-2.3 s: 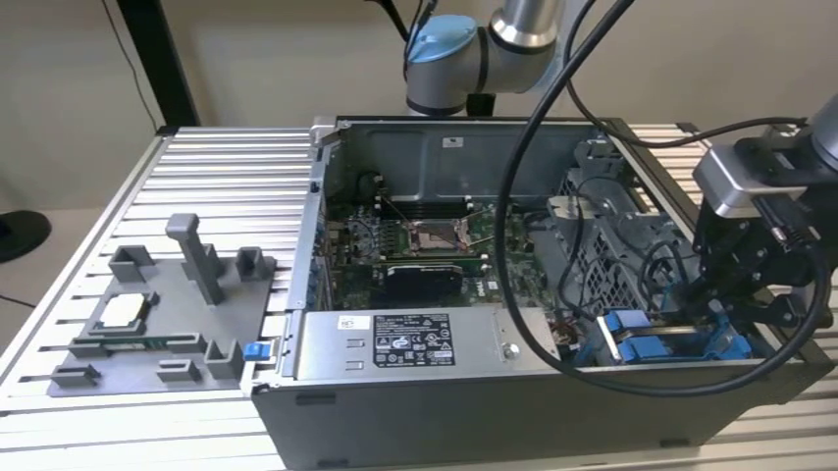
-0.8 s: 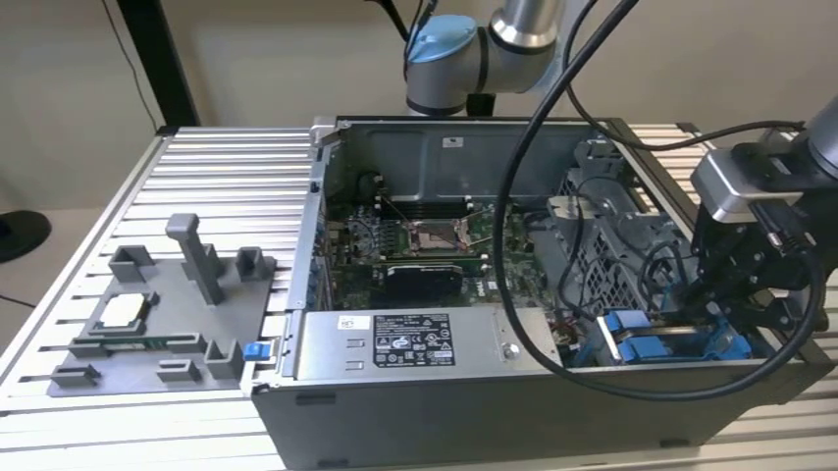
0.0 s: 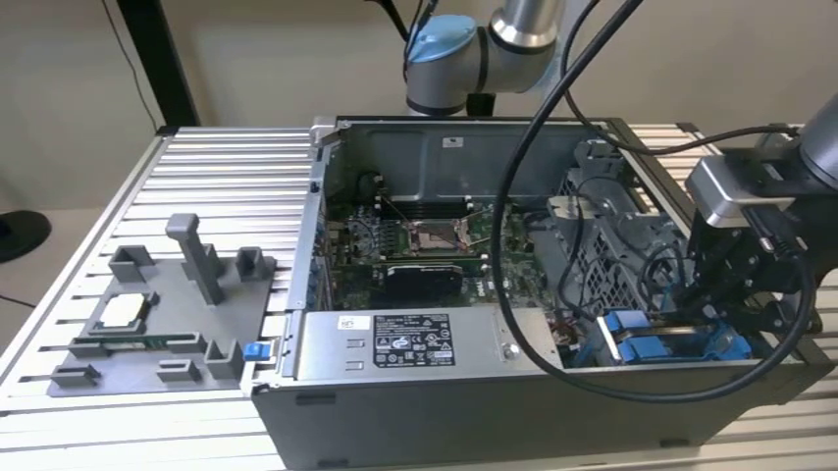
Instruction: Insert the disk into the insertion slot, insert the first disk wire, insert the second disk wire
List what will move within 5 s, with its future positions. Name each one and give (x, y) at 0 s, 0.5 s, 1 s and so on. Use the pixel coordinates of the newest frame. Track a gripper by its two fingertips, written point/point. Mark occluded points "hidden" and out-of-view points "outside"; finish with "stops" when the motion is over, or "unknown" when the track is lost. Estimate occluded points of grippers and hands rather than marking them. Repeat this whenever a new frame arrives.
gripper: (691, 313)/(691, 313) (685, 301)/(698, 326) (676, 269)/(720, 353) (681, 262)/(725, 347) (690, 248)/(738, 334) (698, 234)/(748, 321) (699, 231)/(749, 318) (699, 231)/(749, 317) (702, 231)/(752, 317) (707, 231)/(757, 318) (712, 231)/(764, 318)

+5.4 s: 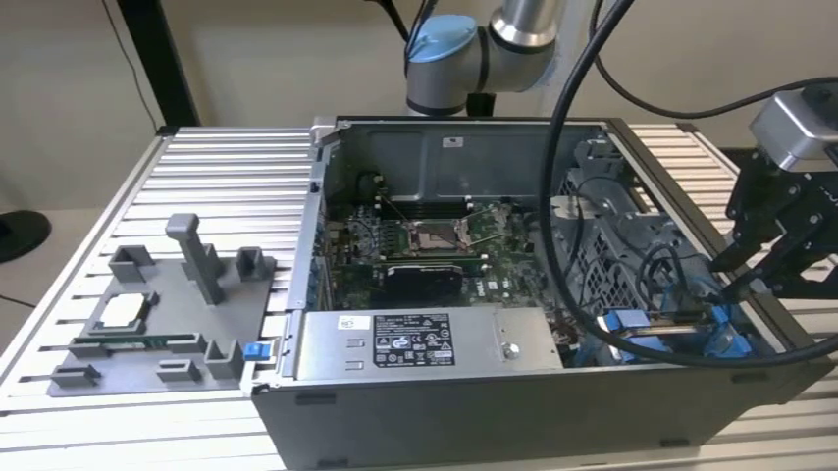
gripper: (715, 231)/(767, 318) (716, 232)/(769, 319) (716, 232)/(769, 319) (716, 233)/(768, 320) (726, 234)/(779, 321) (733, 240)/(786, 329) (732, 242)/(784, 332) (731, 244)/(780, 334) (727, 244)/(773, 334) stops

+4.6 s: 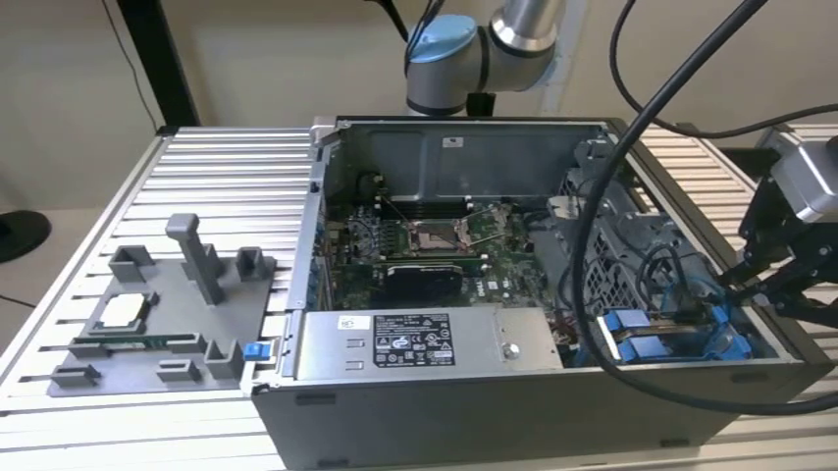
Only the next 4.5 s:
blue disk data cable: (691, 285) (692, 285) (694, 285) (695, 284) (693, 281) (689, 279) (684, 279) (680, 279) (672, 279) (666, 279)
gripper: (726, 241)/(769, 331) (728, 238)/(771, 328) (729, 236)/(770, 326) (738, 275)/(738, 275) (731, 267)/(731, 267) (723, 264)/(723, 264) (714, 262)/(714, 262) (700, 263)/(700, 263) (685, 263)/(685, 263) (675, 264)/(675, 264)

